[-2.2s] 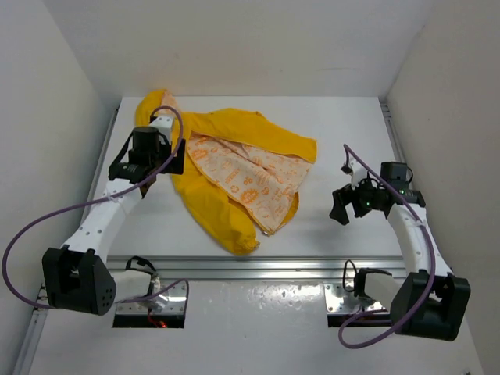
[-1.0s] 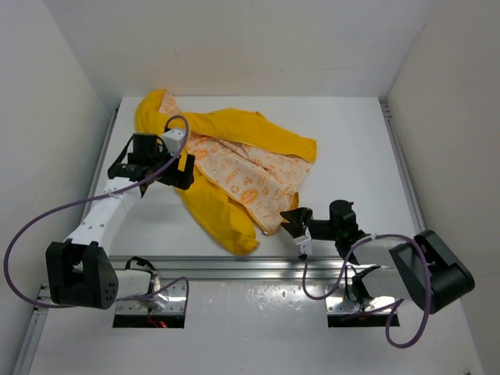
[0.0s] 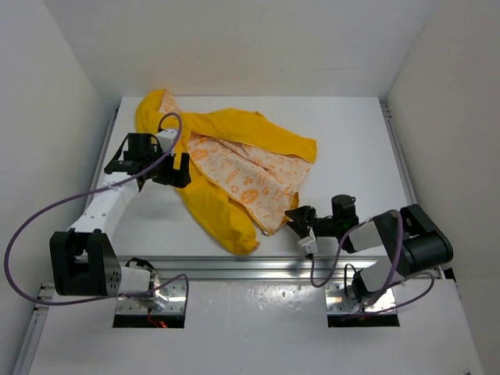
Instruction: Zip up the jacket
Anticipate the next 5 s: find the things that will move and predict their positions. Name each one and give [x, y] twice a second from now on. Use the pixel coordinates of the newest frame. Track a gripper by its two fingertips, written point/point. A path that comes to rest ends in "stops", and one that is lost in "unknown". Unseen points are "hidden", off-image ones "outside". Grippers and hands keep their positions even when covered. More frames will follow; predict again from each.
robot's left gripper: [167, 174]/[190, 180] [164, 175]/[187, 180] [161, 177]/[184, 182] [162, 179]/[184, 183] [162, 179]/[184, 183] [162, 179]/[184, 183] [161, 180]/[183, 183] [159, 178]/[182, 183] [167, 182]/[189, 192] [164, 178]/[187, 184] [197, 169]/[205, 182]
robot's right gripper: [286, 223]/[284, 214] [278, 218]/[276, 210] [281, 215]/[278, 208] [280, 223]/[277, 216] [269, 220]/[267, 212] [269, 221]/[266, 214] [264, 232]/[264, 231] [266, 182]/[266, 182] [284, 219]/[284, 219] [263, 151]/[263, 151] [296, 209]/[296, 209]

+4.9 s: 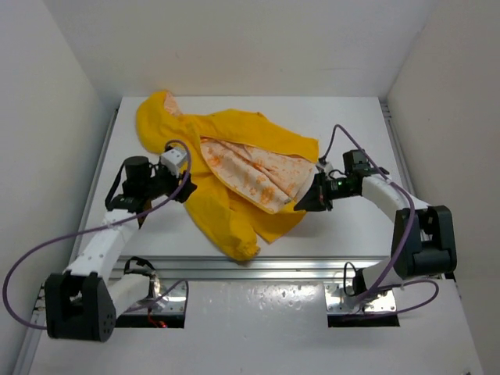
robot's left gripper: [184, 176]/[197, 186] [217, 169]/[220, 191] [225, 165]/[224, 182] [226, 170]/[226, 171] [208, 164]/[208, 164] [231, 148]/[231, 148] [246, 140]/[246, 140] [239, 134]/[247, 141] [235, 142]/[250, 148] [245, 189]/[257, 181] [259, 201]/[267, 188]
robot's right gripper: [294, 208]/[295, 208] [296, 207]/[296, 207] [295, 203]/[295, 203] [295, 203]/[295, 203] [291, 227]/[291, 227] [280, 220]/[280, 220] [299, 214]/[299, 215] [305, 225]/[305, 225] [292, 217]/[292, 217] [285, 207]/[285, 207] [282, 208]/[282, 208]

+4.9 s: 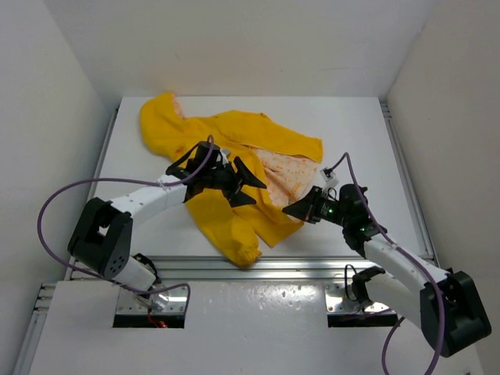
robot's left gripper: [257, 201]/[266, 187] [263, 213]/[272, 196] [269, 219]/[277, 204] [274, 202]/[281, 187] [274, 204]/[280, 191] [278, 197]/[278, 196] [264, 168]/[264, 168] [256, 188]/[256, 188] [256, 188]/[256, 188] stops
robot's right gripper: [283, 209]/[283, 209] [277, 205]/[277, 205] [278, 200]/[278, 200] [279, 199]/[279, 199] [274, 200]/[274, 200] [270, 202]/[271, 202] [281, 199]/[295, 192] [260, 184]/[265, 189] [253, 186]/[256, 191] [252, 175]/[254, 182] [247, 178]/[247, 179]

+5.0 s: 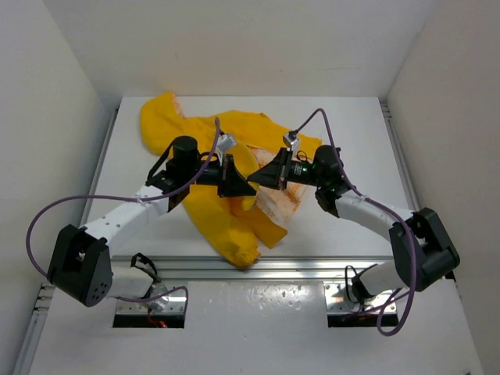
robot's left gripper: [256, 192]/[256, 192] [254, 189]/[255, 191] [256, 188]/[258, 192] [257, 190]/[259, 194] [259, 193]/[260, 196] [259, 194]/[260, 196] [260, 194]/[261, 196] [261, 194]/[261, 194] [243, 185]/[243, 185] [240, 181]/[240, 181] [238, 179]/[238, 179]
robot's right gripper: [248, 178]/[248, 178] [254, 170]/[254, 170] [254, 169]/[254, 169] [254, 169]/[254, 169] [254, 168]/[254, 168] [254, 168]/[254, 168] [253, 167]/[254, 167] [253, 164]/[255, 170] [300, 143]/[304, 145] [322, 150]/[327, 154] [325, 142]/[330, 145]

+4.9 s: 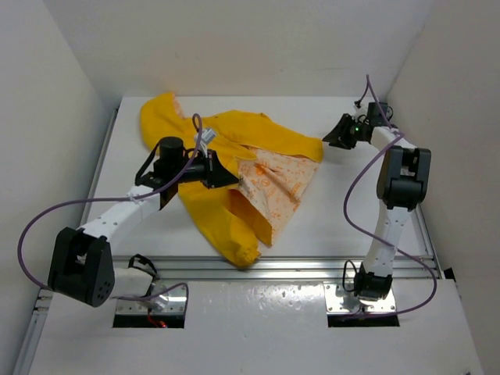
yellow hooded jacket: [230, 169] [230, 169] [230, 169] [230, 169] [237, 170] [244, 172] [245, 172] [243, 172] [239, 157] [237, 152] [240, 160]
robot's left gripper: [238, 179]/[238, 179] [239, 177]/[239, 177] [239, 177]/[239, 177] [239, 177]/[239, 177] [239, 177]/[239, 177] [239, 177]/[239, 177] [219, 157]/[219, 157] [235, 214]/[235, 214] [222, 192]/[222, 192] [203, 156]/[203, 156] [222, 192]/[222, 192]
robot's right gripper: [325, 141]/[330, 144] [322, 147]/[327, 150] [317, 152]/[317, 153] [327, 144]/[327, 145] [345, 144]/[345, 145] [358, 160]/[358, 160] [345, 196]/[345, 196] [335, 181]/[335, 181] [323, 186]/[323, 186] [317, 198]/[317, 199] [339, 182]/[339, 182]

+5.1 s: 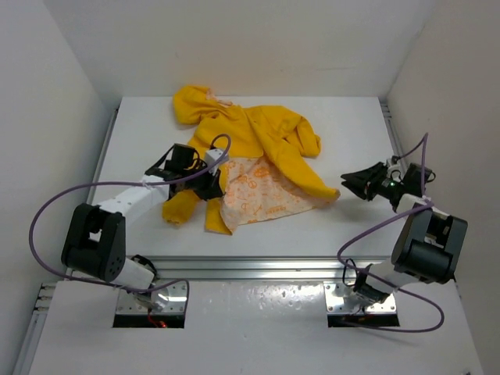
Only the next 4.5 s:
yellow hooded jacket: [241, 162] [241, 162] [241, 162] [241, 162] [241, 162] [241, 162] [241, 162] [240, 162] [236, 161] [230, 162]
robot's left gripper: [223, 195]/[223, 195] [224, 194]/[224, 194] [219, 193]/[219, 193] [215, 194]/[215, 194] [215, 193]/[215, 193] [216, 194]/[216, 194] [216, 194]/[216, 194] [218, 193]/[218, 193] [233, 187]/[233, 187] [237, 169]/[237, 169]
robot's right gripper: [342, 176]/[342, 181] [324, 187]/[338, 179] [310, 228]/[318, 207] [305, 220]/[313, 200] [310, 231]/[319, 214] [307, 218]/[312, 208] [316, 212]/[318, 209] [311, 208]/[312, 208] [284, 160]/[284, 161] [272, 152]/[272, 152]

